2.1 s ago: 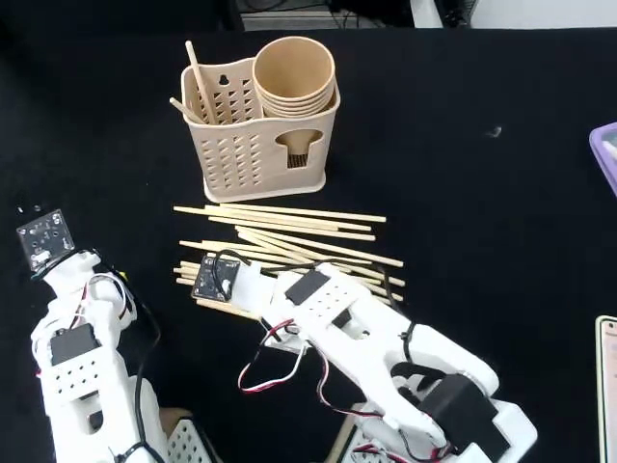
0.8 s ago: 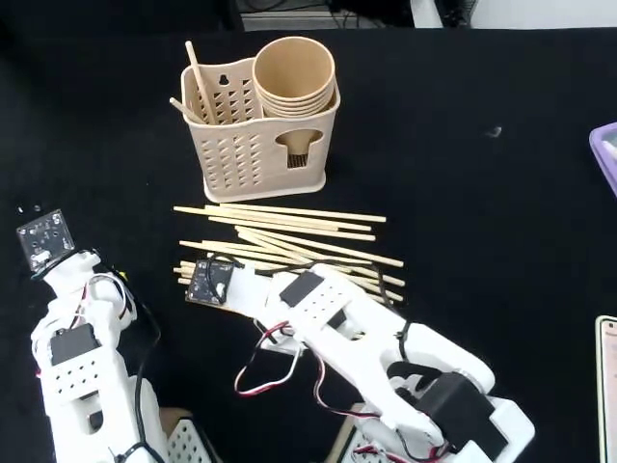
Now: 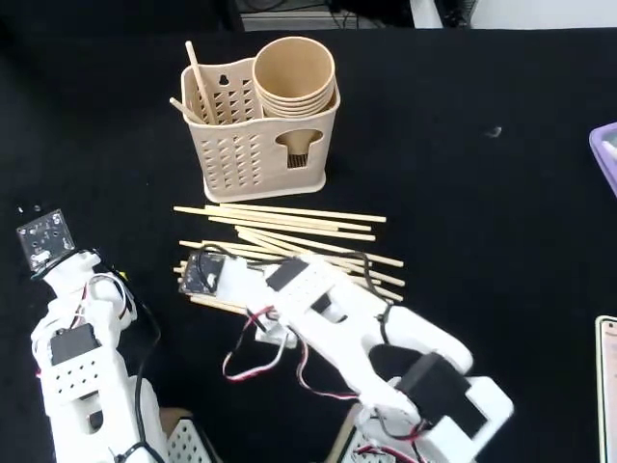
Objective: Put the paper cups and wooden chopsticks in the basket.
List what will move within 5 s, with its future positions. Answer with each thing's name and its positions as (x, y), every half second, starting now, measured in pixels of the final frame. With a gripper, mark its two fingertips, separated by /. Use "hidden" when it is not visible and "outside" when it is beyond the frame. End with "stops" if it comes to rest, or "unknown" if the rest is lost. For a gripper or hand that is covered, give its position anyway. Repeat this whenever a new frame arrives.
wooden chopstick: (277, 320) (276, 316) (277, 314) (276, 314) (276, 318) (277, 320) (279, 276) (229, 130) (215, 86) (215, 73) (216, 70)
wooden chopstick: (276, 314) (271, 311) (264, 304) (271, 312) (270, 311) (271, 315) (278, 273) (226, 136) (214, 99) (215, 92) (216, 90)
right gripper: (272, 322)/(278, 310) (279, 307)/(285, 296) (275, 310)/(281, 300) (269, 318)/(275, 303) (264, 322)/(269, 306) (266, 321)/(270, 310) (269, 275)/(274, 267) (226, 138)/(238, 131) (211, 91)/(226, 83) (205, 73)/(223, 62) (206, 64)/(228, 51)

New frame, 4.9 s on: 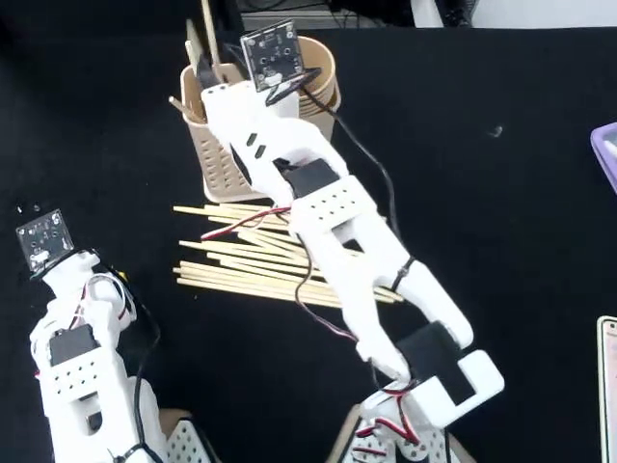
wooden chopstick: (214, 63) (226, 97) (229, 104) stops
wooden chopstick: (216, 87) (218, 103) stops
wooden chopstick: (266, 294) (266, 294) (266, 294) (266, 296) (275, 310) (281, 317) (274, 322) stops
wooden chopstick: (268, 288) (268, 288) (268, 288) (268, 290) (260, 301) (266, 308) (275, 317) stops
wooden chopstick: (263, 284) (263, 284) (263, 284) (262, 284) (263, 300) (272, 307) (269, 308) (269, 306) (269, 304) stops
wooden chopstick: (268, 278) (268, 278) (268, 278) (266, 279) (271, 305) (280, 310) (263, 300) (264, 298) (264, 295) (264, 293) (258, 276)
wooden chopstick: (305, 281) (305, 281) (305, 281) (300, 281) (278, 310) (279, 309) (278, 300) (277, 298) stops
wooden chopstick: (217, 135) (218, 134) (212, 119) stops
right gripper: (201, 58)/(221, 44) (230, 90)/(258, 80) (279, 239)/(295, 223) (269, 291)/(281, 272) (270, 311)/(277, 298) (284, 318)/(290, 307) (273, 311)/(281, 295) (270, 307)/(278, 293) (267, 304)/(275, 290) (264, 301)/(272, 287) (263, 283)/(269, 274)

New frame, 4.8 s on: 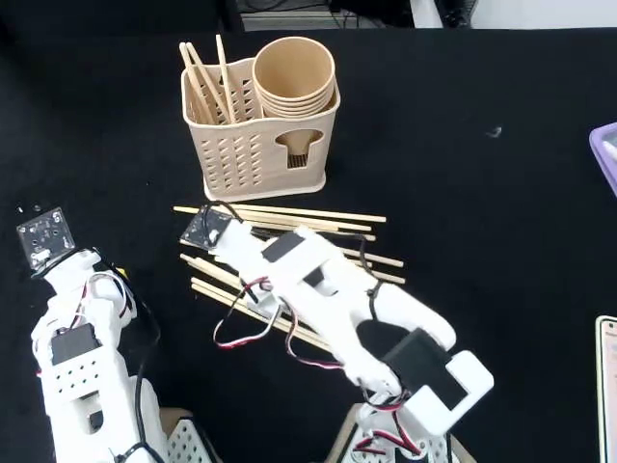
wooden chopstick: (269, 299) (272, 301) (272, 301) (272, 296) (270, 282) (267, 282) (263, 294) stops
wooden chopstick: (262, 292) (253, 253) (264, 279) (274, 291) (271, 277) (268, 277) (265, 290) (265, 290) (265, 288) (265, 279) (233, 203)
wooden chopstick: (275, 292) (278, 294) (278, 294) (279, 287) (274, 276) (264, 257) (254, 241) (277, 287) (276, 285) (275, 280) (247, 216)
left gripper: (91, 293)/(108, 287) (91, 293)/(108, 287) (91, 293)/(108, 287) (91, 293)/(108, 287) (91, 293)/(108, 287) (91, 293)/(108, 287) (91, 293)/(108, 287) (60, 305)/(75, 296) stops
right gripper: (264, 296)/(270, 287) (262, 262)/(268, 255) (277, 290)/(282, 281) (270, 297)/(279, 282) (268, 284)/(275, 271) (265, 266)/(271, 256) (263, 253)/(269, 245) (281, 295)/(289, 283) (280, 300)/(287, 285) (277, 290)/(284, 279) (255, 230)/(263, 221)

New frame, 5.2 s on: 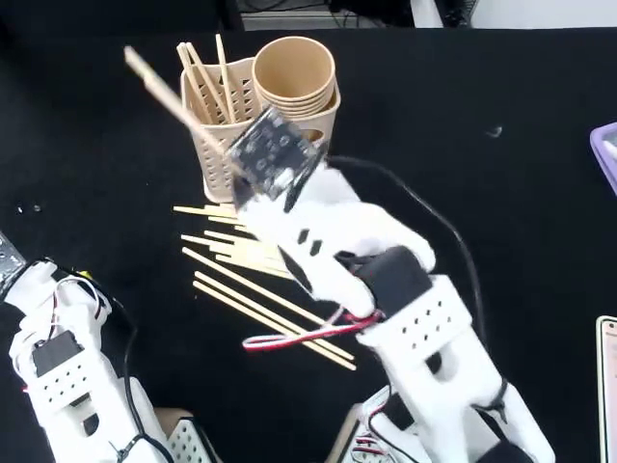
wooden chopstick: (202, 132) (198, 79) (216, 63) (212, 87) (212, 100) stops
wooden chopstick: (220, 154) (214, 104) (220, 79) (212, 100) (209, 114) stops
right gripper: (235, 176)/(245, 168) (180, 67)/(193, 59) (198, 29)/(211, 23) (200, 54)/(221, 44) (220, 126)/(243, 113) (251, 235)/(271, 219) (272, 326)/(286, 306) (273, 327)/(286, 307) (274, 326)/(285, 308) (275, 325)/(284, 309) (271, 323)/(281, 303)

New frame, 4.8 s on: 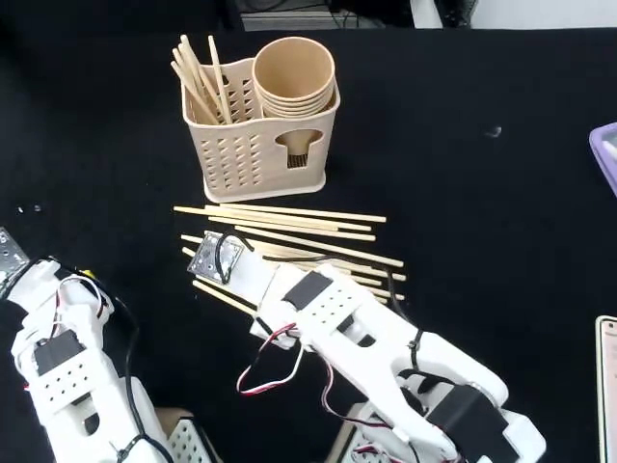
wooden chopstick: (274, 324) (276, 319) (276, 325) (273, 323) (261, 300) (246, 269) (271, 301) (307, 336) (308, 332) stops
wooden chopstick: (276, 313) (276, 314) (276, 321) (273, 319) (262, 295) (247, 264) (272, 297) (308, 331) (311, 325) (304, 317) (296, 309)
wooden chopstick: (261, 290) (259, 291) (262, 304) (268, 305) (266, 289) (244, 254) (274, 286) (299, 302) (299, 305) (295, 303) (291, 301)
right gripper: (273, 326)/(283, 308) (267, 317)/(278, 296) (269, 323)/(277, 308) (271, 324)/(279, 310) (261, 303)/(270, 290) (242, 273)/(252, 261) (272, 305)/(280, 292) (300, 332)/(310, 312) (297, 319)/(308, 301) (291, 311)/(302, 296) (287, 306)/(295, 294)

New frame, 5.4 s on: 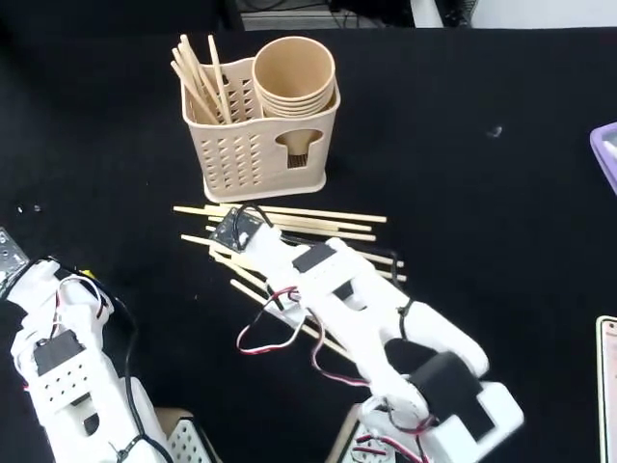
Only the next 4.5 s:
wooden chopstick: (307, 329) (307, 329) (307, 329) (307, 329) (307, 329) (307, 329) (307, 329) (307, 329) (307, 321) (308, 301)
wooden chopstick: (290, 304) (256, 194) (223, 85) (198, 53) (213, 68) (212, 99) (212, 118) stops
wooden chopstick: (287, 299) (257, 200) (227, 101) (201, 62) (214, 75) (214, 99) (214, 114) stops
right gripper: (283, 302)/(290, 292) (250, 201)/(262, 191) (217, 99)/(233, 91) (173, 12)/(190, 3) (190, 16)/(203, 9) (192, 39)/(210, 28) (211, 113)/(232, 100) (256, 253)/(274, 237) (288, 318)/(299, 302) (300, 301)/(306, 292)

